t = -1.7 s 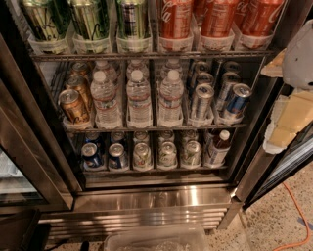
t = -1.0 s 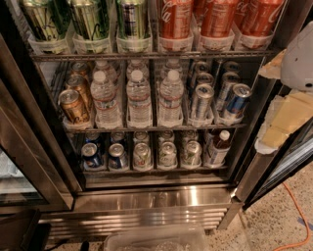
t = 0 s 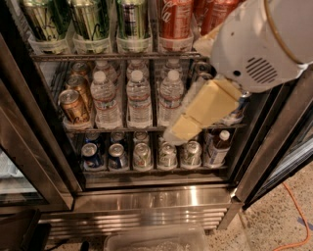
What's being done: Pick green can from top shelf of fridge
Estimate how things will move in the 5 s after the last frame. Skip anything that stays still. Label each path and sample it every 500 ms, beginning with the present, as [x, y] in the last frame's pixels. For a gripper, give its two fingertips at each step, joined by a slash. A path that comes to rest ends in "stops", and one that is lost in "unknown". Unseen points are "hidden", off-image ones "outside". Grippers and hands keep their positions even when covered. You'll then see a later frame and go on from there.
robot gripper: [168, 138]/[194, 45] [156, 136]/[187, 41] [145, 134]/[181, 38] [134, 129]/[176, 37] [125, 120]/[172, 40] [116, 111]/[168, 44] [100, 97]/[159, 42] [87, 81]/[157, 35] [88, 71]/[166, 29] [89, 66]/[172, 25] [89, 65]/[173, 23]

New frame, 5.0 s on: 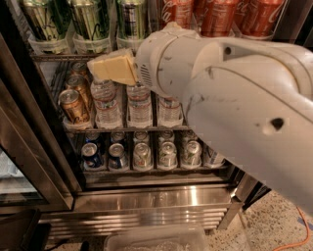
robot gripper: [89, 65]/[173, 23] [93, 65]/[179, 16] [94, 64]/[175, 17] [93, 62]/[168, 21] [92, 61]/[160, 25] [86, 60]/[161, 22] [79, 58]/[161, 19] [76, 55]/[162, 15] [80, 46]/[159, 12] [87, 37]/[153, 11] [97, 28]/[144, 10]

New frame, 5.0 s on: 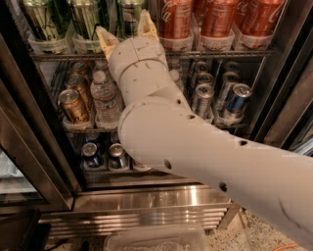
green soda can: [133, 24] [133, 24] [133, 24] [133, 24] [133, 24] [133, 23] [132, 23] [131, 23] [130, 20] [127, 12] hidden
robot gripper: [97, 28]/[144, 10] [98, 27]/[144, 10] [100, 26]/[146, 9] [104, 25]/[149, 8] [107, 24]/[151, 7] [108, 20]/[151, 4] [110, 18]/[149, 3] [109, 18]/[147, 2] [108, 15]/[147, 1] [103, 6]/[145, 0] [101, 0]/[148, 0]

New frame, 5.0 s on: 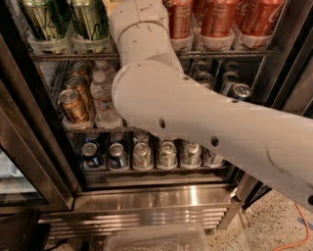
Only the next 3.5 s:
green soda can: hidden [156, 11] [164, 21] [178, 29] [178, 31] [172, 45] [174, 78] [176, 101]
robot gripper: [101, 0]/[148, 0] [121, 3]/[171, 0] [137, 16]/[185, 2] [154, 28]/[197, 3] [154, 31]/[196, 4] [150, 47]/[190, 19] [154, 82]/[191, 55] [157, 105]/[191, 78]

